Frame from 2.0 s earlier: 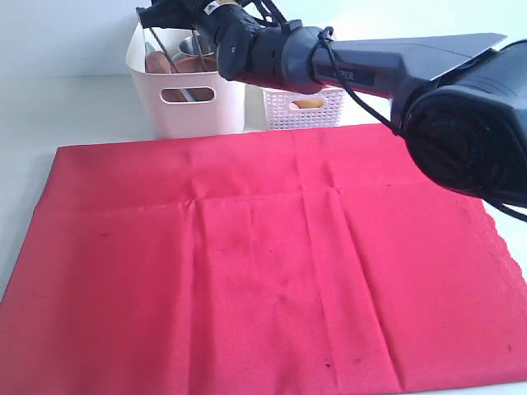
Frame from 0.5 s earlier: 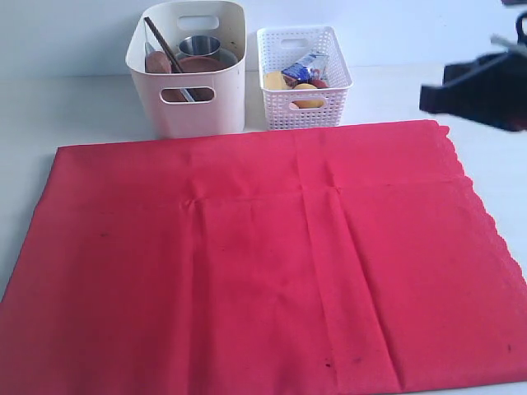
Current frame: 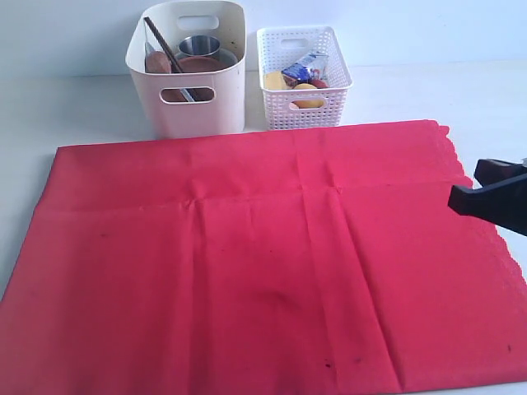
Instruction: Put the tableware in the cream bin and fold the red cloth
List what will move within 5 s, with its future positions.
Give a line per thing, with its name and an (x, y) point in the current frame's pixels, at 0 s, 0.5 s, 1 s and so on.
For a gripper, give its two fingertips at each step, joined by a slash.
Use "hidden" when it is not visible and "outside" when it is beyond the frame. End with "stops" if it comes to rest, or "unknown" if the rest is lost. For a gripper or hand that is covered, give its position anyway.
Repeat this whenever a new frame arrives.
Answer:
red cloth: (263, 263) (263, 263) (263, 263) (263, 263) (249, 267) (224, 268) (258, 253) (298, 255) (334, 274) (339, 275) (339, 275)
robot's left gripper: outside outside (73, 181)/(139, 179) (113, 206)/(142, 209) (101, 181)/(104, 182) (101, 133)/(104, 133) (217, 90)/(220, 92) (376, 134)/(379, 137) (491, 204)/(493, 207) (484, 201)/outside (498, 153)/outside
robot's right gripper: (480, 167)/(480, 167) (485, 148)/(485, 148) (485, 147)/(485, 147) (485, 147)/(485, 147) (469, 150)/(469, 150) (372, 212)/(373, 212) (348, 248)/(348, 248) (463, 159)/(463, 158) outside stops

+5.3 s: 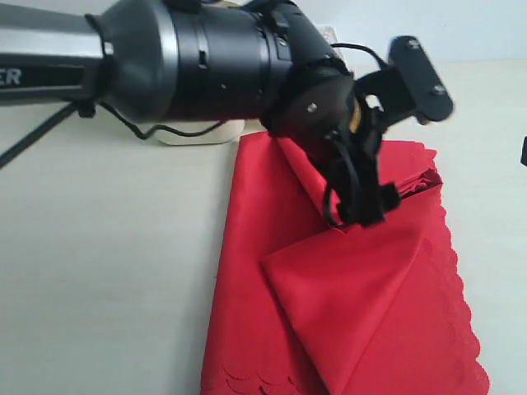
red cloth: (339, 275) (339, 275) (341, 272) (343, 271) (345, 271) (348, 272) (351, 272) (352, 272) (352, 272) (357, 272) (420, 261)
robot's left gripper: (417, 123)/(445, 203) (353, 182)/(353, 183) (459, 131)/(460, 131) (396, 140)/(397, 141) (365, 230)/(365, 231) (463, 326)/(463, 327) (409, 302)/(410, 303) (344, 152)/(345, 153) (86, 113)/(87, 113) (77, 117)/(78, 118) (77, 117)/(78, 117)
robot's right gripper: outside outside outside outside outside outside outside (519, 129)/(520, 129) (305, 222)/(305, 222) (322, 230)/(322, 230) (395, 225)/(395, 225)

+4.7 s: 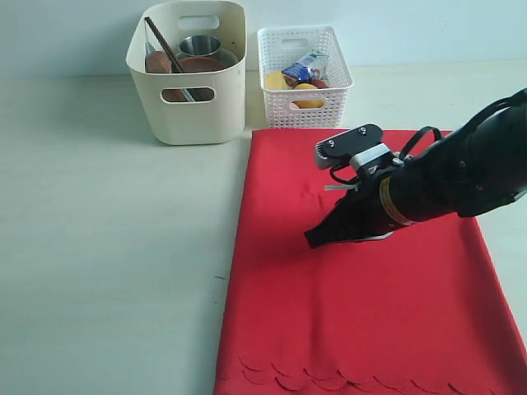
red cloth: (365, 270) (457, 254) (468, 263) (481, 255) (482, 254) (482, 254) (462, 199) (456, 188) (456, 188) (440, 153) (435, 142)
robot's left gripper: (77, 117)/(78, 118) (77, 117)/(78, 117) (77, 117)/(78, 118) (77, 122)/(78, 123) (77, 128)/(78, 128) (90, 137)/(91, 137) (92, 138)/(93, 138) (92, 138)/(93, 139) (105, 146)/(106, 147) stops
robot's right gripper: (338, 235)/(338, 235) (439, 217)/(439, 217) (419, 154)/(419, 154) (444, 187)/(444, 187) (471, 142)/(471, 142) (480, 222)/(480, 222) (439, 162)/(440, 162) (454, 96)/(454, 96) (486, 199)/(486, 199) (462, 173)/(462, 172) (447, 143)/(447, 143)

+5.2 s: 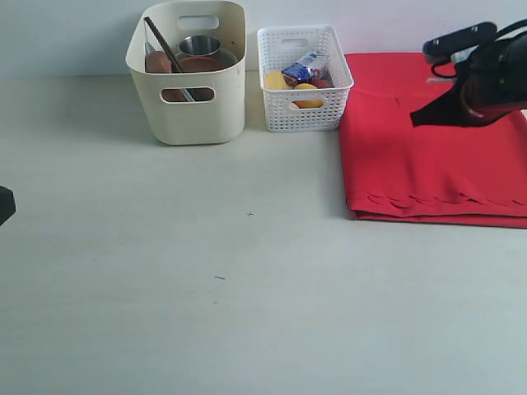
robot's left gripper: (100, 144)/(101, 144) (89, 146)/(90, 147) (65, 131)/(66, 131) outside outside outside outside outside stops
robot's right gripper: (466, 110)/(466, 110) outside outside outside outside outside outside outside outside outside outside

